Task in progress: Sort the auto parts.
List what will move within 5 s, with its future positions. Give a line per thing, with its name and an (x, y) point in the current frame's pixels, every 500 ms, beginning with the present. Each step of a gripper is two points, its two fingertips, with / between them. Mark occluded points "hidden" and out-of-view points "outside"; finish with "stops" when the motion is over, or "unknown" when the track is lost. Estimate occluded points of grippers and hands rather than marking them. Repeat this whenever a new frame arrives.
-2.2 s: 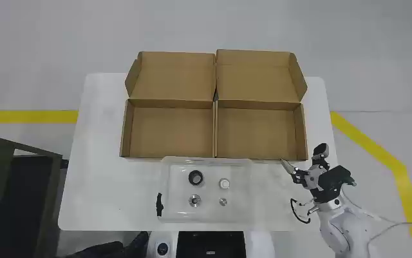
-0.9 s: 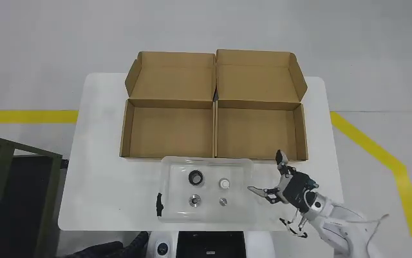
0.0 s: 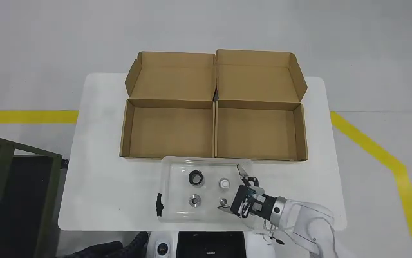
small white bottle: (224, 184) (224, 184) (224, 184) (223, 184) (221, 185) (232, 169) (243, 153) (249, 140) (246, 127) (239, 118) (233, 120)
robot's right gripper: (218, 210)/(235, 167) (214, 207)/(231, 166) (213, 201)/(229, 165) (215, 190)/(220, 176) (211, 189)/(216, 177) (216, 177)/(222, 164) (238, 149)/(242, 139) (243, 142)/(247, 133) (236, 126)/(245, 119) (229, 117)/(239, 111) (226, 119)/(235, 113)

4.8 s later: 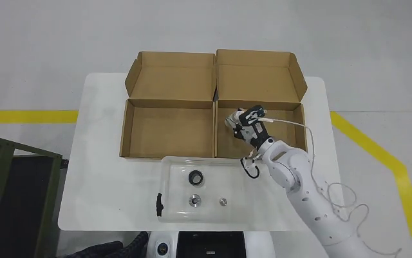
small metal sensor with beige plug: (223, 202) (223, 202) (223, 202) (223, 202) (223, 202) (223, 202) hidden hidden hidden hidden (217, 193)
robot's right gripper: (227, 118)/(236, 112) (223, 122)/(234, 115) (216, 131)/(246, 109) (215, 156)/(246, 121) (218, 196)/(239, 150) (222, 216)/(234, 168) (221, 216)/(230, 171) (222, 216)/(229, 173) (221, 214)/(225, 180) (220, 202)/(220, 194) (213, 196)/(214, 189)

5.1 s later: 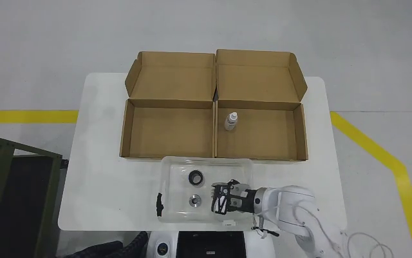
small metal sensor with beige plug: (217, 193) (218, 179) (227, 164) (240, 152) (245, 141) (247, 136) (248, 133) (249, 132) hidden hidden hidden
robot's right gripper: (212, 195)/(214, 188) (210, 182)/(212, 174) (224, 161)/(227, 154) (235, 152)/(238, 146) (238, 142)/(242, 136) (242, 134)/(246, 129) (243, 130)/(247, 126) (242, 131)/(245, 126) (236, 134)/(245, 123) (236, 133)/(247, 120) (227, 149)/(239, 132)

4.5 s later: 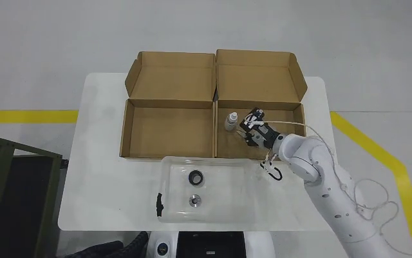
black cylindrical sleeve: (196, 178) (196, 178) (196, 178) (196, 178) (195, 178) (194, 178) (193, 178) (196, 175) (200, 170) (207, 161) (213, 149)
robot's right gripper: (236, 133)/(247, 120) (227, 149)/(239, 132) (207, 180)/(216, 156) (200, 193)/(207, 166) (194, 193)/(203, 163) (190, 191)/(197, 164) (188, 187)/(193, 169) (184, 191)/(189, 171) (190, 181)/(197, 161) (204, 165)/(211, 148) (208, 154)/(215, 139)

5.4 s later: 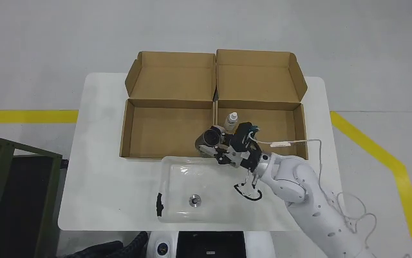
black cylindrical sleeve: (208, 141) (199, 128) (197, 120) (196, 117) (197, 118) stops
robot's right gripper: (200, 146)/(210, 130) (190, 134)/(202, 119) (188, 123)/(200, 110) (188, 119)/(200, 107) (189, 121)/(200, 109) (181, 132)/(205, 105) (173, 150)/(197, 114) (178, 194)/(195, 147) (192, 213)/(205, 167) (198, 212)/(208, 171) (195, 211)/(203, 173)

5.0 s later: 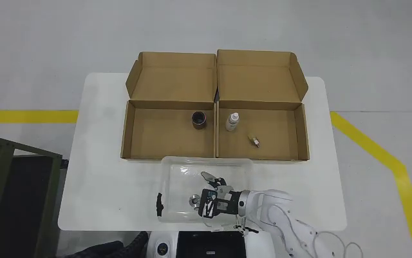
silver metal bushing: (195, 201) (195, 201) (195, 200) (194, 195) (197, 187) (204, 174) (207, 165) (203, 154) (196, 140) (192, 137) (191, 137)
robot's right gripper: (195, 211)/(203, 173) (192, 210)/(197, 179) (189, 207)/(192, 191) (188, 202)/(190, 190) (190, 194)/(193, 181) (198, 178)/(202, 166) (201, 169)/(206, 158) (195, 158)/(201, 147) (189, 142)/(196, 132) (186, 139)/(192, 130) (186, 140)/(192, 132)

